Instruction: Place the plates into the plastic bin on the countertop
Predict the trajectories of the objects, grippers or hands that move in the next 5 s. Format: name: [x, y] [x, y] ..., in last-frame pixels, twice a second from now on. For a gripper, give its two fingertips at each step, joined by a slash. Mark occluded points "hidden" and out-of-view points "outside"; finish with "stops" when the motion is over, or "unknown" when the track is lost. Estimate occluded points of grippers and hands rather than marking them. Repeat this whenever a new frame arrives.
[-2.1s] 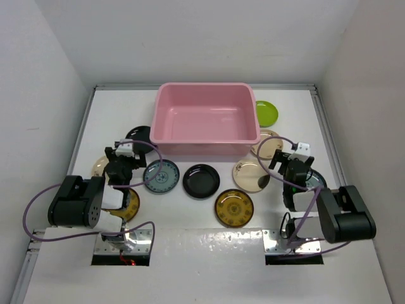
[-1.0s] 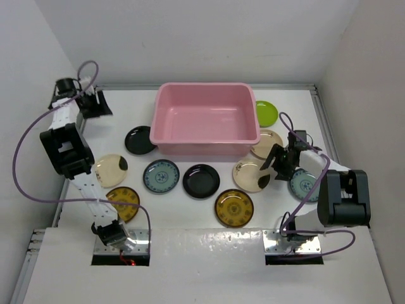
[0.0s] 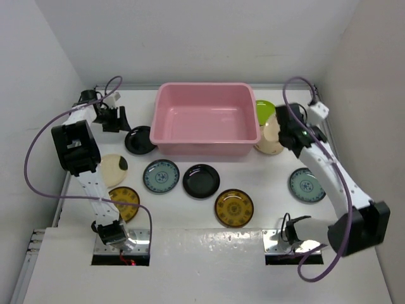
cream plate with dark patch: [275, 127] [218, 99] [199, 127] [198, 129] [198, 129] [198, 129] [198, 129] hidden hidden hidden hidden
black plate: [141, 140] [141, 140] [142, 141] [123, 100] [191, 94] [196, 116] [197, 126] stops
beige plate with small motifs: [269, 141] [270, 141] [270, 141] [270, 141] [270, 141] [270, 141] [270, 141] [274, 135] [257, 99] [222, 102] [200, 128]
robot's left gripper: [120, 131]/[131, 130] [124, 136]/[132, 135] [130, 137]/[130, 137] [110, 94]/[110, 94] [181, 79]/[181, 79] [186, 108]/[186, 109] [181, 104]/[188, 107] [171, 91]/[179, 94] [116, 83]/[130, 85] [91, 152]/[104, 150] [92, 164]/[105, 162]
robot's right gripper: [292, 134]/[292, 134] [233, 103]/[233, 103] [209, 127]/[217, 130] [219, 100]/[234, 105] [286, 134]/[296, 149] [280, 143]/[288, 154] [281, 147]/[283, 150] [291, 147]/[291, 147] [287, 99]/[287, 99] [216, 112]/[216, 112] [208, 122]/[220, 123]

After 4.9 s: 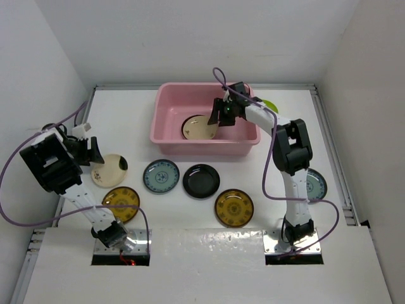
cream plate with dark patch: [109, 170] [116, 171] [96, 115] [188, 89] [192, 114] [196, 125] [197, 127] [197, 127] [197, 127] hidden hidden
lime green plate: [263, 113] [263, 113] [263, 113] [263, 113] [263, 113] [262, 109] [268, 109] [259, 66] [199, 109] [199, 124] [199, 127]
robot's left gripper: [91, 164]/[104, 162] [101, 168]/[103, 168] [83, 116]/[83, 116] [169, 75]/[169, 75] [183, 106]/[183, 106] [180, 106]/[189, 110] [166, 84]/[176, 89] [132, 76]/[144, 80] [119, 108]/[131, 110] [144, 155]/[152, 158] [144, 163]/[151, 166]
robot's right gripper: [210, 123]/[219, 125] [212, 120]/[225, 121] [247, 100]/[259, 106] [279, 118]/[286, 129] [273, 113]/[278, 124] [271, 115]/[273, 118] [277, 116]/[277, 116] [275, 74]/[275, 74] [215, 104]/[215, 104] [209, 120]/[219, 121] [219, 110]/[231, 112]

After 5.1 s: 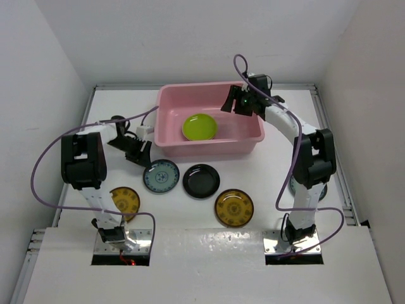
pink plastic bin: [209, 118] [211, 118] [215, 118] [221, 118] [220, 117] [215, 115] [214, 114] [218, 115] stops
lime green plate: [199, 127] [201, 127] [205, 128] [210, 129] [209, 128] [206, 125] [206, 124] [209, 125] stops
blue patterned plate: [161, 176] [161, 178] [161, 182] [145, 156] [142, 120] [164, 89] [202, 115] [208, 124] stops
blue patterned plate: [308, 185] [308, 185] [308, 185] [308, 185] [308, 185] [308, 185] [308, 185] [308, 185] [308, 185] [305, 177] [304, 149]
robot's left gripper: [143, 165]/[150, 168] [141, 173]/[148, 173] [147, 181]/[147, 181] [128, 155]/[128, 155] [117, 108]/[117, 108] [153, 84]/[153, 84] [188, 113]/[189, 113] [189, 109]/[200, 113] [182, 91]/[195, 96] [163, 88]/[177, 91] [148, 94]/[163, 96]
robot's right gripper: [224, 109]/[235, 111] [241, 106]/[254, 112] [248, 105]/[260, 112] [252, 109]/[265, 115] [266, 113]/[276, 115] [260, 120]/[264, 121] [253, 119]/[266, 121] [293, 141]/[305, 155] [313, 190]/[316, 210] [308, 191]/[310, 199] [307, 168]/[307, 168]

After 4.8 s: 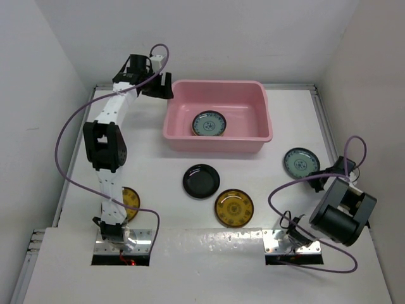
blue patterned plate: [302, 164] [306, 126] [262, 90] [217, 116] [205, 124] stops
yellow patterned plate: [120, 205] [120, 205] [120, 205] [120, 205] [120, 205] [120, 203] [115, 183] [111, 173] [112, 160] [114, 101] [188, 87]
robot's left gripper: [157, 93]/[172, 96] [134, 90]/[149, 92] [124, 99]/[140, 99] [113, 111]/[128, 114] [121, 175]/[124, 187] [119, 186]/[121, 192] [112, 176]/[112, 176] [100, 166]/[103, 167] [103, 173]/[103, 173] [91, 105]/[91, 105] [187, 86]/[187, 86]
robot's right gripper: [307, 179]/[307, 179] [316, 136]/[316, 136] [273, 97]/[273, 97] [220, 119]/[221, 119] [220, 112]/[234, 113] [232, 116]/[248, 117] [242, 110]/[257, 111] [250, 115]/[265, 118] [251, 116]/[266, 119] [265, 112]/[279, 118] [276, 131]/[290, 139]

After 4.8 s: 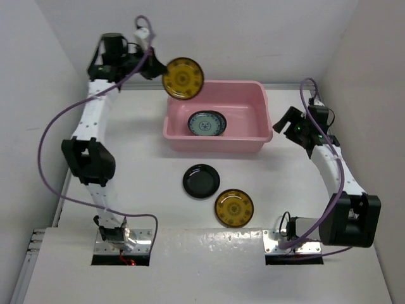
yellow patterned plate: [183, 79] [197, 105] [207, 123] stops
yellow patterned plate: [234, 208] [234, 208] [234, 208] [234, 208] [234, 208] [234, 208] [234, 208] [233, 207] [230, 176] [226, 134] [214, 115]
robot's left gripper: [165, 69]/[165, 69] [196, 105]/[196, 106] [190, 102]/[203, 109] [191, 117]/[202, 121] [195, 117]/[206, 121] [168, 85]/[183, 90] [118, 97]/[135, 97] [116, 101]/[133, 100] [114, 100]/[131, 100] [113, 102]/[130, 101] [108, 109]/[125, 108]
robot's right gripper: [275, 126]/[288, 134] [270, 130]/[284, 137] [241, 106]/[256, 110] [231, 120]/[243, 125] [231, 117]/[244, 121] [250, 129]/[269, 130] [246, 194]/[259, 197] [248, 204]/[249, 204] [254, 172]/[254, 172] [242, 119]/[242, 119] [230, 113]/[231, 113]

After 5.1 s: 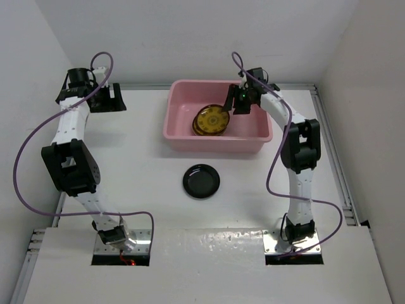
black plate: [201, 181] [201, 181] [201, 181] [199, 186] [190, 140] [202, 118] [211, 117] stops
robot's left gripper: [107, 109]/[125, 108] [107, 109]/[124, 108] [109, 110]/[126, 109] [109, 111]/[126, 110] [107, 112]/[125, 111] [101, 113]/[118, 112] [98, 114]/[116, 113] [98, 115]/[115, 114] [96, 109]/[115, 111] [99, 114]/[118, 115] [100, 114]/[118, 116]
robot's right gripper: [224, 110]/[234, 112] [227, 131]/[238, 129] [216, 185]/[227, 182] [216, 182]/[216, 182] [199, 142]/[199, 142] [226, 101]/[226, 101] [222, 113]/[231, 115] [237, 98]/[256, 102] [303, 131]/[321, 145] [305, 126]/[323, 140] [304, 122]/[322, 136]

